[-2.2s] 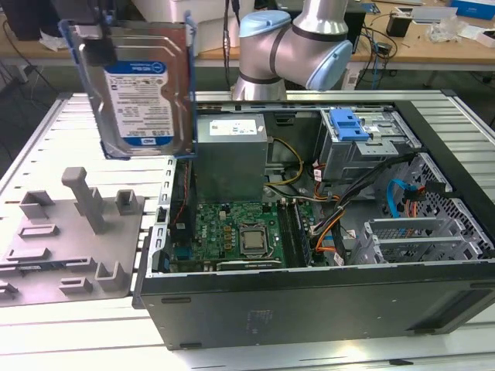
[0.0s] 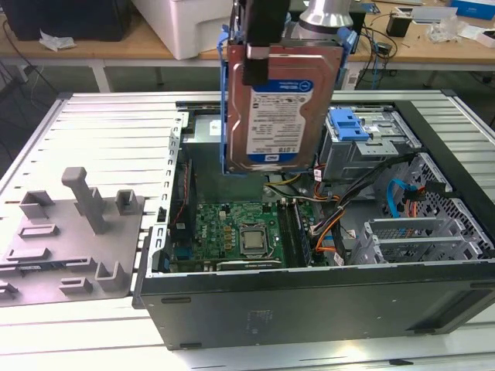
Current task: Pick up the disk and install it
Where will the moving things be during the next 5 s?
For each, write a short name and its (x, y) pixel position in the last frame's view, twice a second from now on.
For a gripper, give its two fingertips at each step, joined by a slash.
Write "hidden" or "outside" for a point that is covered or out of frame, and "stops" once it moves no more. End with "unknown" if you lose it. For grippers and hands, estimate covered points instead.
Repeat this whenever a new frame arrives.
hard drive in blue caddy: (282, 107) (297, 108) (312, 110) (327, 111) (329, 111) (331, 111) (333, 111) (333, 112) stops
gripper: (252, 75)/(256, 88) (276, 79)/(282, 92) (300, 81)/(307, 94) (301, 81)/(308, 95) (301, 81)/(309, 95) (303, 81)/(310, 95) (306, 82)/(313, 96) stops

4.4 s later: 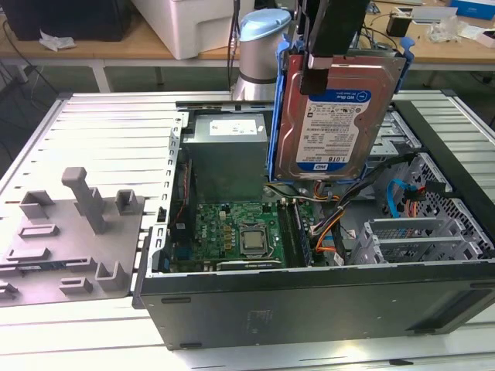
hard drive in blue caddy: (333, 114) (334, 115) (338, 117) (346, 119) (354, 122) (362, 124) (371, 128) (381, 132) (392, 136) (403, 141) (420, 147)
gripper: (307, 83)/(312, 97) (307, 84)/(312, 97) (308, 86)/(313, 100) (314, 89)/(319, 103) (328, 90)/(334, 104) (338, 93)/(345, 107) (345, 96)/(353, 110) (354, 100)/(363, 115) (364, 105)/(375, 121) (378, 111)/(390, 127) (396, 117)/(409, 134)

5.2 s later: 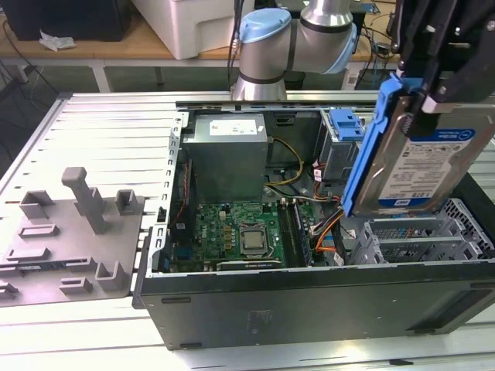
hard drive in blue caddy: (426, 150) (436, 151) (447, 153) (456, 154) (460, 156) (460, 159) (459, 161) (458, 163) (457, 167) (455, 171) (454, 174)
gripper: (403, 118)/(416, 136) (418, 120)/(432, 138) (429, 121)/(443, 139) (438, 122)/(453, 140) (442, 124)/(458, 142) (441, 128)/(456, 145) (440, 130)/(454, 148) (439, 132)/(453, 150) (440, 136)/(453, 154) (438, 141)/(451, 159) (436, 144)/(450, 162)

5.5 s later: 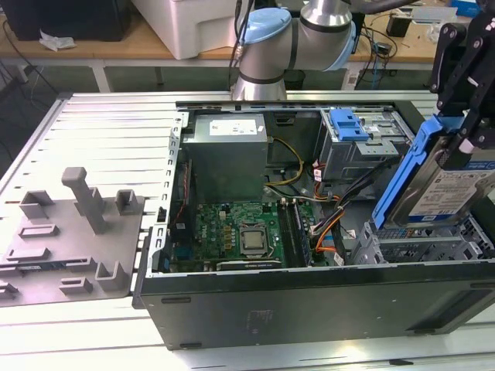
hard drive in blue caddy: (452, 176) (451, 178) (450, 180) (449, 182) (448, 184) (446, 186) (445, 189) (443, 191) (441, 194) (439, 197) (437, 200)
gripper: (435, 146)/(448, 164) (434, 148)/(447, 167) (434, 151)/(447, 169) (434, 152)/(447, 171) (434, 154)/(447, 173) (432, 156)/(445, 175) (431, 159)/(443, 177) (428, 163)/(440, 182) (426, 166)/(438, 185) (425, 169)/(436, 187) (423, 171)/(435, 190)

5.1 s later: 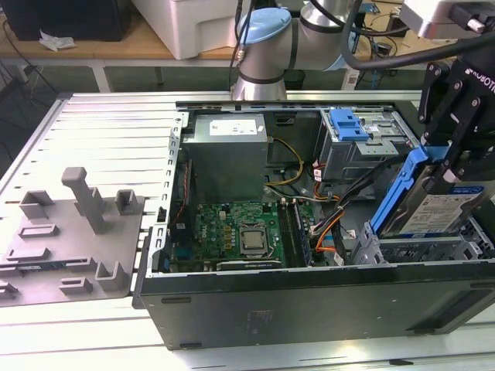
hard drive in blue caddy: (437, 200) (435, 203) (433, 206) (431, 209) (429, 212) (427, 214) (424, 218) (417, 228) (401, 252) (398, 257) (398, 257)
gripper: (423, 172)/(434, 190) (421, 175)/(432, 194) (419, 178)/(430, 196) (417, 181)/(428, 199) (416, 184)/(426, 202) (414, 187)/(424, 206) (411, 192)/(421, 210) (410, 191)/(421, 211) (408, 185)/(425, 217) stops

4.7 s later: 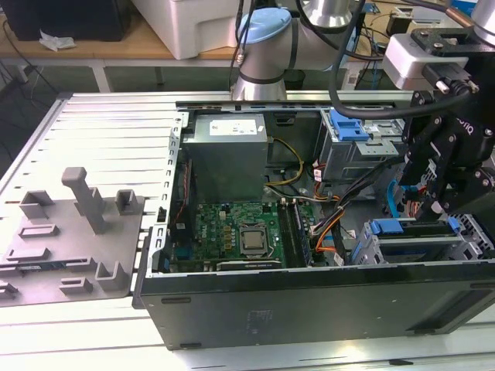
gripper: (408, 185)/(425, 217) (408, 185)/(425, 217) (408, 186)/(425, 217) (406, 184)/(424, 213) (407, 174)/(425, 199) (417, 175)/(438, 199) (429, 177)/(451, 201) (435, 177)/(458, 200) (435, 171)/(457, 193) (436, 167)/(457, 188) (439, 165)/(459, 185)

